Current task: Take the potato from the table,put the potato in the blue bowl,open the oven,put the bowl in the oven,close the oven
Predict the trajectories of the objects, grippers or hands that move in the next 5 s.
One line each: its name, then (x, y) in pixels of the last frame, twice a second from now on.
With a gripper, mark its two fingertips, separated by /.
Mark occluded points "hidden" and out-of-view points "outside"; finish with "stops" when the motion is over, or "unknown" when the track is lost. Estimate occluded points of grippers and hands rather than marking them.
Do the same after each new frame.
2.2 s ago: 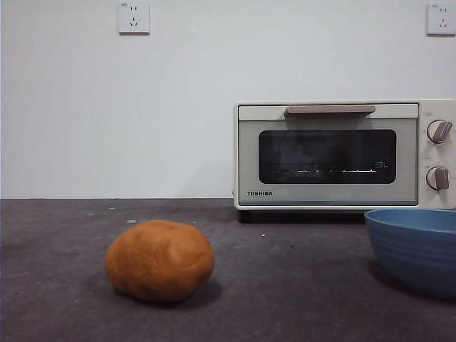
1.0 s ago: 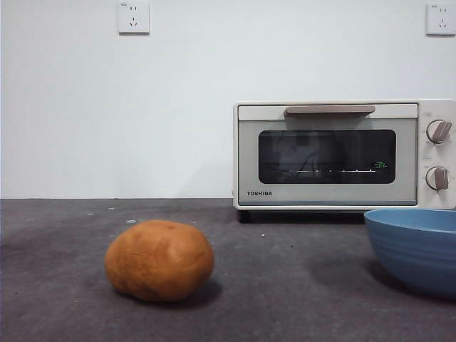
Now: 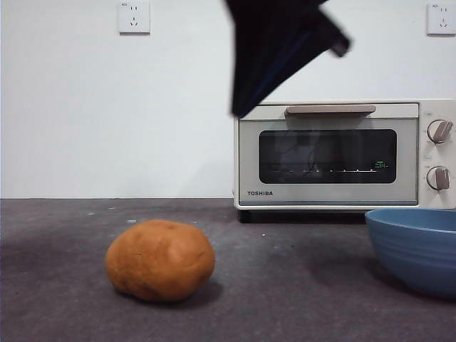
brown potato: (160, 261) (160, 261) (160, 261) (176, 234) (303, 52) (428, 63) (429, 179) (431, 217) (437, 239) stops
left gripper: outside outside outside outside outside outside outside (15, 8)/(21, 3) (31, 7)/(37, 2) (136, 23)/(140, 19) (253, 46)/(255, 43)
right gripper: (235, 115)/(241, 117) (132, 156)/(207, 171) (98, 266)/(200, 249) (145, 245)/(217, 223) (278, 59)/(341, 41) (406, 68)/(455, 55) (408, 184)/(455, 173) (400, 211)/(455, 199) (386, 194)/(455, 186) outside outside

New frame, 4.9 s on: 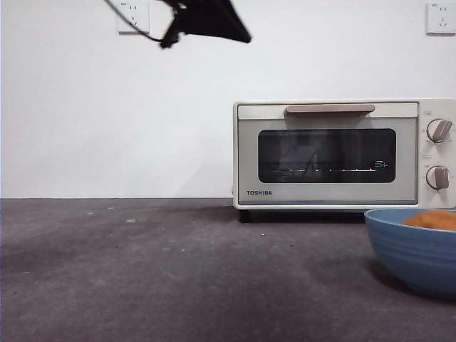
brown potato: (437, 241) (437, 241) (437, 241) (437, 241) (436, 241) (430, 241) (431, 241) (435, 241) (437, 241) (441, 239) (452, 234)
blue bowl: (439, 252) (439, 252) (439, 252) (439, 252) (437, 252) (432, 252) (432, 252) (437, 252) (439, 252) (441, 250) (447, 238)
oven door with glass window: (328, 155) (328, 155) (328, 155) (328, 154) (332, 157) (337, 178) (344, 212) (347, 212) stops
left gripper: (248, 41)/(250, 38) (289, 78)/(291, 75) (302, 79)/(305, 76) (314, 106)/(317, 104) (326, 115)/(330, 112) (333, 154)/(338, 151) (312, 171)/(317, 169) (302, 103)/(308, 100) outside outside outside

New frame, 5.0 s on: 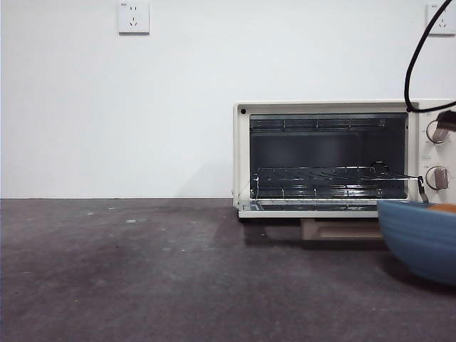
blue bowl: (449, 243) (399, 133) (347, 140) (337, 151) (333, 155) (330, 157) stops
left gripper: outside outside outside outside outside outside outside outside (209, 34)/(216, 28) (228, 106)/(233, 100) (227, 182)/(231, 178)
right gripper: outside (449, 133)/(453, 136) (386, 141)/(389, 144) (371, 154)/(375, 156) (362, 152)/(376, 158) (352, 123)/(381, 133) (363, 67)/(394, 74) outside outside outside outside

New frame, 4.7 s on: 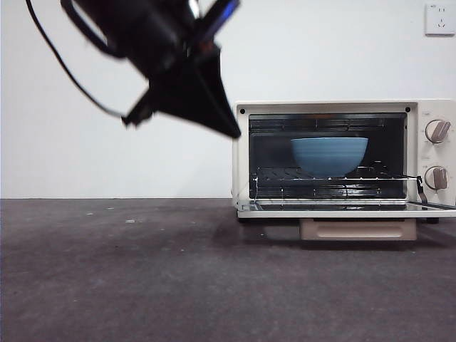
blue bowl: (330, 157) (330, 157) (330, 157) (330, 157) (330, 156) (330, 152) (327, 146) (324, 146) (321, 149) stops
oven door with glass window: (348, 212) (348, 212) (348, 212) (348, 211) (349, 208) (349, 197) (345, 179) (337, 162) (330, 155) stops
left gripper: (236, 138)/(240, 133) (224, 201)/(227, 198) (233, 227)/(235, 224) (237, 227)/(240, 224) (241, 225)/(244, 221) (248, 215)/(251, 212) (255, 190)/(258, 188) (258, 150)/(260, 148) (251, 117)/(253, 115) (247, 95)/(248, 93) (160, 46)/(162, 43)

